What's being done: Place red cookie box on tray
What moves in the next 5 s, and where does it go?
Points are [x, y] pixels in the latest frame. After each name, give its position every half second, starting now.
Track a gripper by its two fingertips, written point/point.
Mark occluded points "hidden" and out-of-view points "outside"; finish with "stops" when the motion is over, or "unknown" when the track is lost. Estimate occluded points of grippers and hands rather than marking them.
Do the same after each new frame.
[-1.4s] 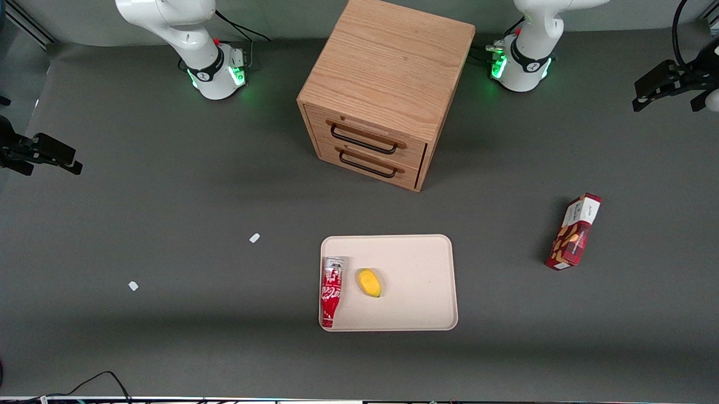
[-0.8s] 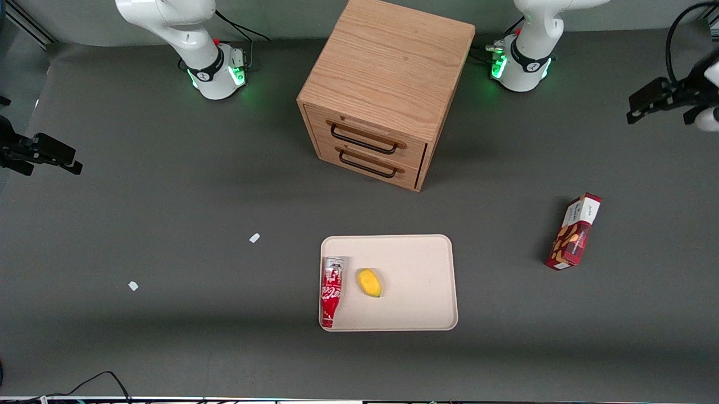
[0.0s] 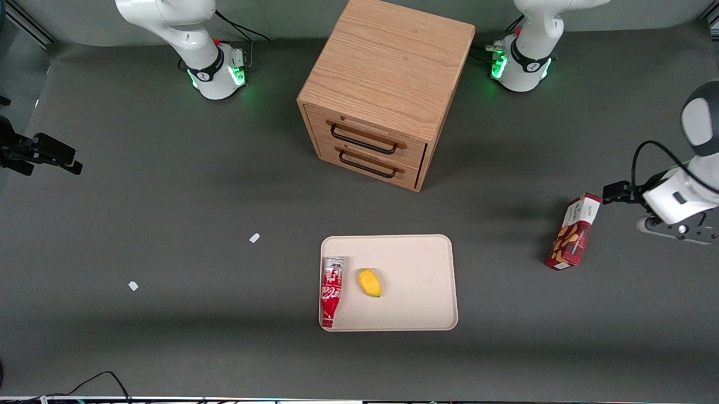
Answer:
red cookie box: [574, 231] [574, 231] [574, 231] [575, 232] [578, 234] [580, 235] [523, 248] [462, 268] [446, 276] stops
gripper: [605, 201]/[646, 209] [568, 221]/[603, 229] [559, 228]/[591, 237] [563, 232]/[571, 235] [571, 232]/[577, 234] [577, 239]/[583, 240] [525, 250]/[532, 250] [449, 274]/[455, 274] [440, 278]/[446, 278] [439, 281]/[445, 281] [430, 286]/[458, 285]

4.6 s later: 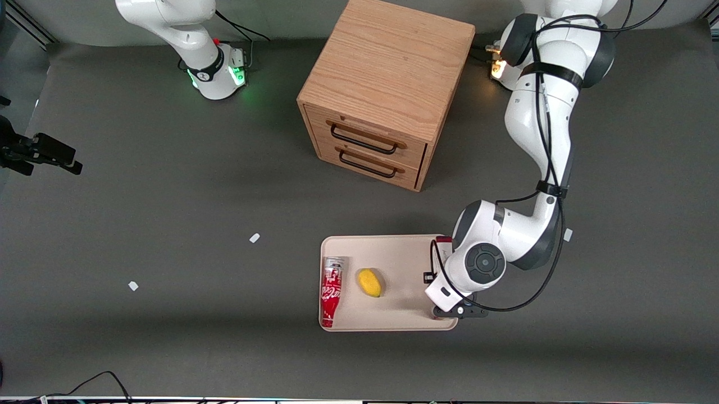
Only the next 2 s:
gripper: [439, 282]/[446, 282] [428, 287]/[459, 285] [466, 273]/[503, 269] [567, 212]/[612, 203] [629, 147]/[681, 144]

